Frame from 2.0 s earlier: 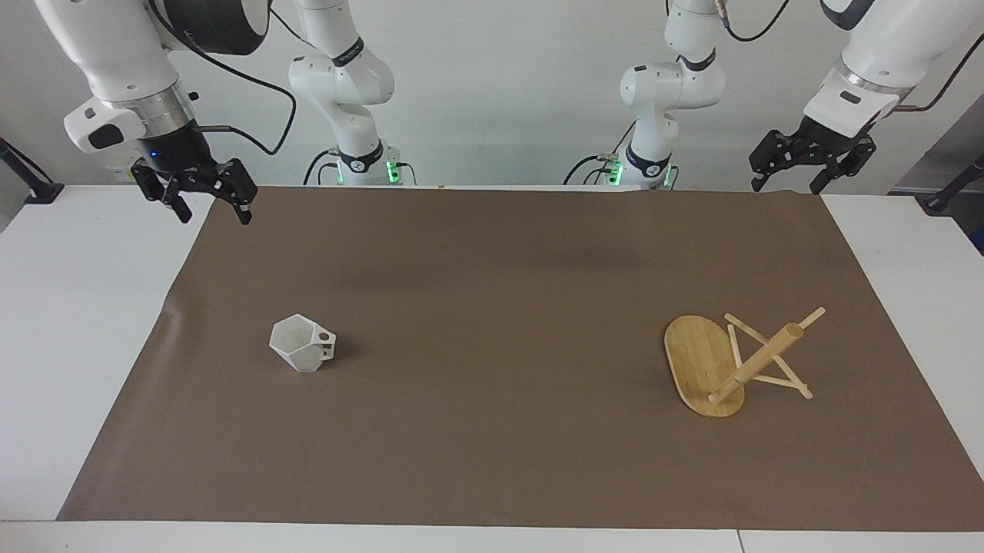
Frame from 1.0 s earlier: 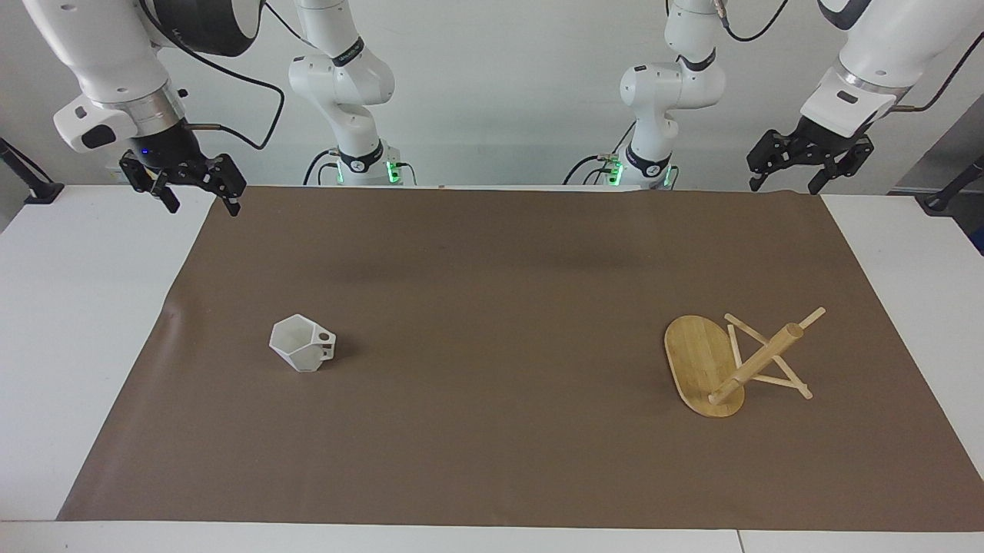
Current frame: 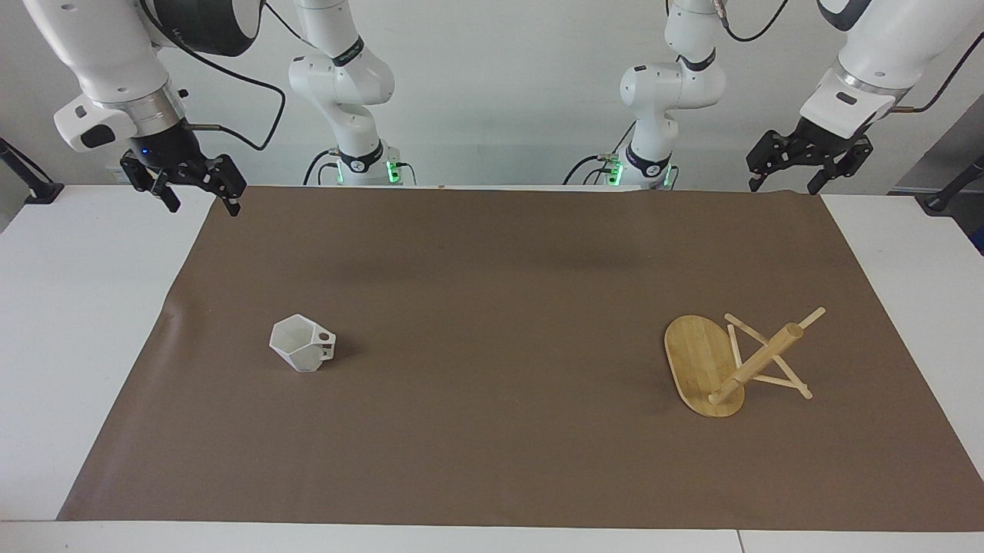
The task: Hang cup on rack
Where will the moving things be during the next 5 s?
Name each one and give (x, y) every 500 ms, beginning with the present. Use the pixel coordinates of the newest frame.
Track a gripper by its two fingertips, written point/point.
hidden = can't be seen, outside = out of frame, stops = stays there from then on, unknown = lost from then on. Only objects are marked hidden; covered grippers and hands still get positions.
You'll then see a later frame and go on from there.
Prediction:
robot's right gripper: (178, 209)/(234, 212) (179, 209)/(235, 212) (179, 209)/(235, 212) (180, 208)/(235, 212) (186, 207)/(242, 210) (188, 208)/(244, 210) (182, 214)/(238, 216) (198, 256)/(251, 258) (211, 317)/(262, 318) (239, 335)/(286, 338) (246, 337)/(292, 340)

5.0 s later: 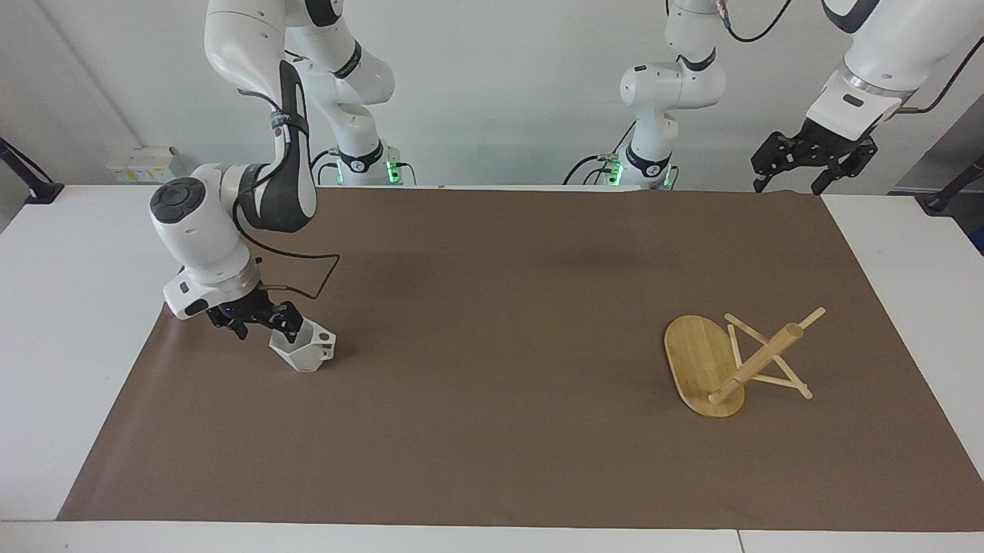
white hexagonal cup: (301, 343) (301, 343) (301, 343) (301, 346) (303, 349) (305, 349) (317, 335) (345, 311) (392, 290) (447, 270) (503, 240)
robot's left gripper: (761, 188)/(815, 190) (761, 188)/(815, 190) (761, 188)/(815, 190) (761, 188)/(815, 190) (761, 188)/(815, 190) (761, 188)/(815, 190) (761, 188)/(815, 190) (761, 188)/(815, 190) (761, 188)/(815, 190) (759, 188)/(813, 190) (738, 193)/(787, 186)
robot's right gripper: (247, 337)/(292, 340) (249, 342)/(294, 346) (252, 342)/(293, 347) (269, 347)/(285, 349) (280, 348)/(282, 348) (280, 348)/(282, 348) (296, 338)/(298, 338) (311, 314)/(314, 314) (366, 294)/(368, 293) (419, 275)/(421, 274) (474, 249)/(477, 248)

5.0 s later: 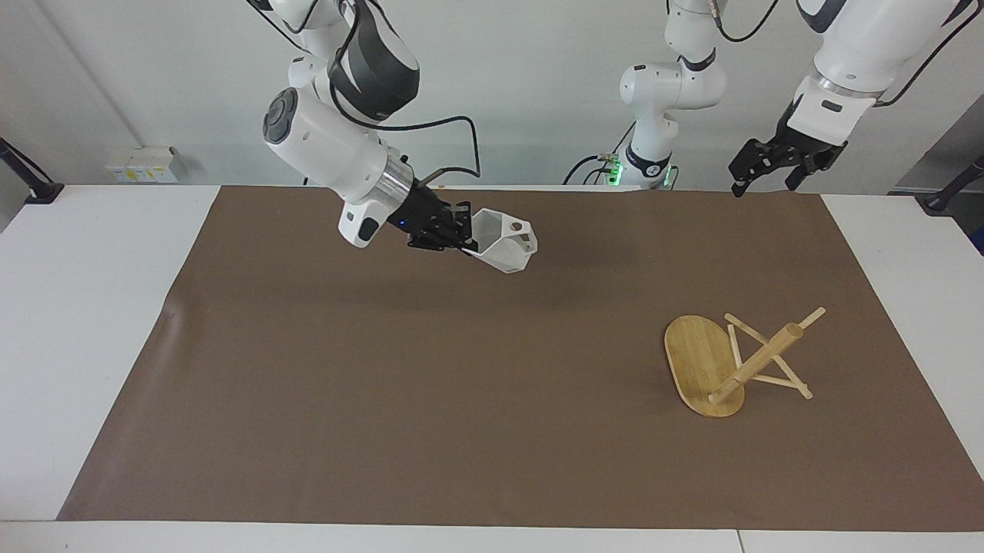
white hexagonal cup: (501, 241) (548, 219) (588, 209) (609, 203) (614, 199) (628, 195) (640, 192) stops
robot's left gripper: (740, 193)/(790, 186) (706, 204)/(739, 187) (682, 214)/(691, 183) (676, 234)/(670, 194) (672, 244)/(663, 201) (663, 236)/(656, 191) (660, 234)/(654, 189) (660, 227)/(654, 183) stops
robot's right gripper: (471, 251)/(474, 249) (519, 230)/(521, 229) (558, 219)/(561, 218) (578, 210)/(580, 209) (581, 210)/(583, 208) (594, 205)/(597, 203) (607, 202)/(609, 200) stops

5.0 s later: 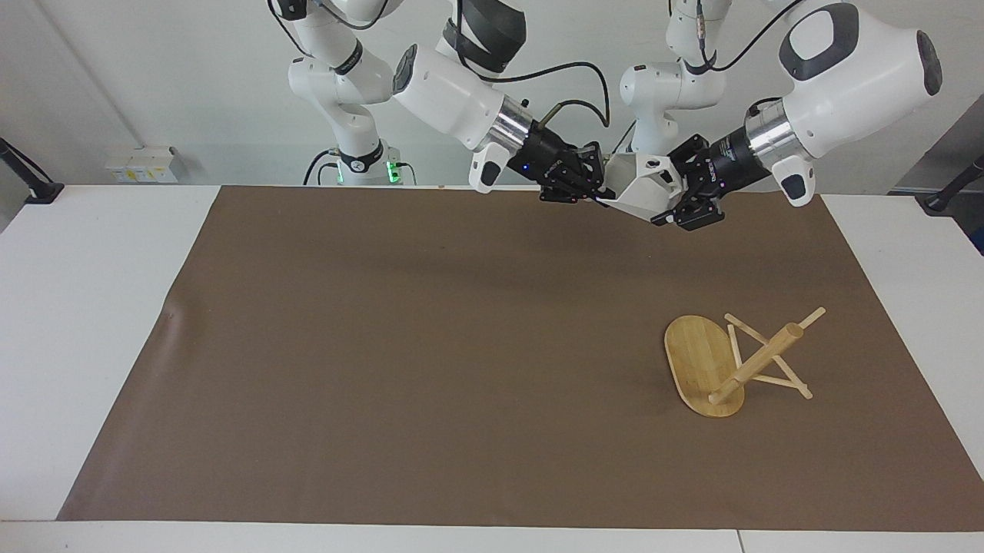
white hexagonal cup: (643, 187) (646, 186) (643, 201) (646, 237) (659, 274) (670, 300) (686, 318) (703, 329) (717, 338) (724, 344) (726, 346)
robot's left gripper: (655, 221)/(650, 190) (658, 219)/(652, 187) (661, 230)/(651, 197) (673, 261)/(652, 231) (684, 283)/(657, 257) (693, 304)/(664, 280) (703, 319)/(672, 298) (719, 324)/(687, 305) (725, 332)/(693, 317) (726, 337)/(694, 325) (726, 337)/(695, 326)
robot's right gripper: (610, 200)/(612, 199) (602, 206)/(620, 193) (586, 209)/(625, 181) (583, 214)/(622, 186) (545, 246)/(586, 221) (476, 283)/(522, 265) (395, 295)/(444, 283) (329, 291)/(381, 282) (282, 272)/(334, 265) (241, 258)/(293, 257) (211, 253)/(262, 255)

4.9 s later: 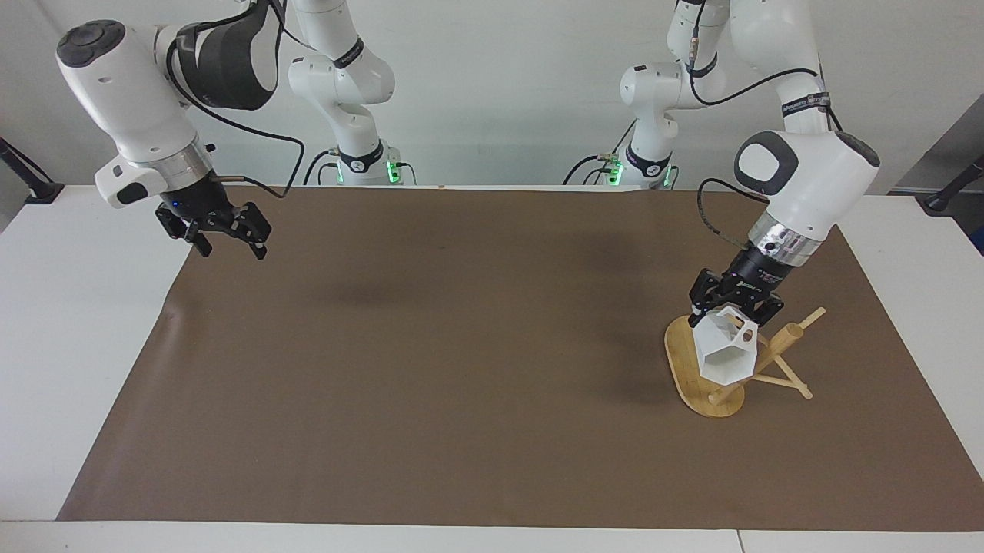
robot's left gripper: (726, 337)/(695, 326) (730, 337)/(699, 327) (731, 337)/(700, 327) (731, 337)/(700, 327) (736, 336)/(705, 326) (739, 334)/(703, 323) (743, 309)/(703, 288) (742, 287)/(701, 255) (730, 284)/(706, 246) (716, 261)/(720, 230) (715, 247)/(743, 229)
robot's right gripper: (210, 253)/(261, 255) (214, 244)/(265, 246) (209, 226)/(261, 227) (208, 225)/(260, 227) (199, 223)/(253, 226) stops

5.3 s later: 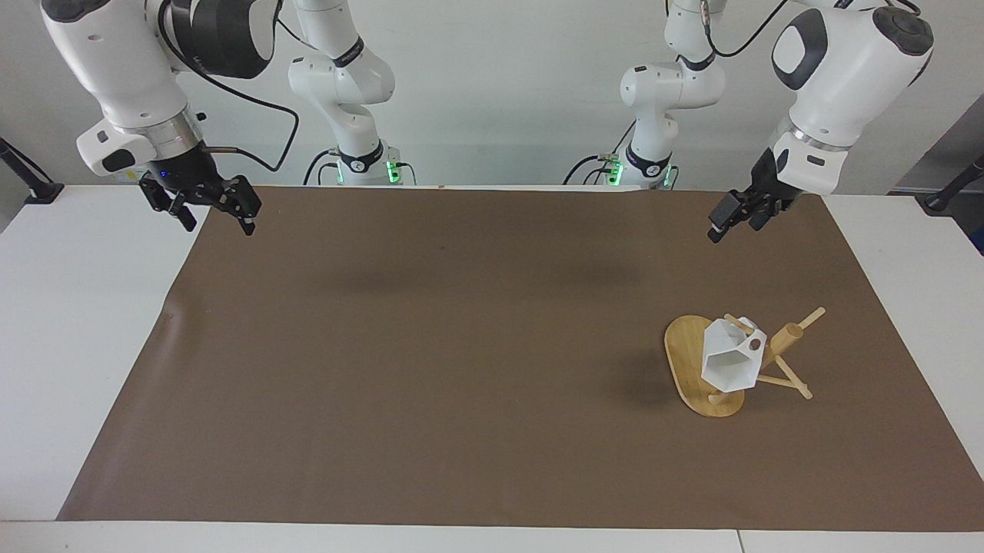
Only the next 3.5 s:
robot's left gripper: (715, 239)/(753, 227) (724, 222)/(773, 220) (742, 205)/(795, 205) (746, 204)/(798, 204) (742, 197)/(794, 197) (746, 193)/(797, 192) (754, 193)/(805, 191) (755, 192)/(807, 190)

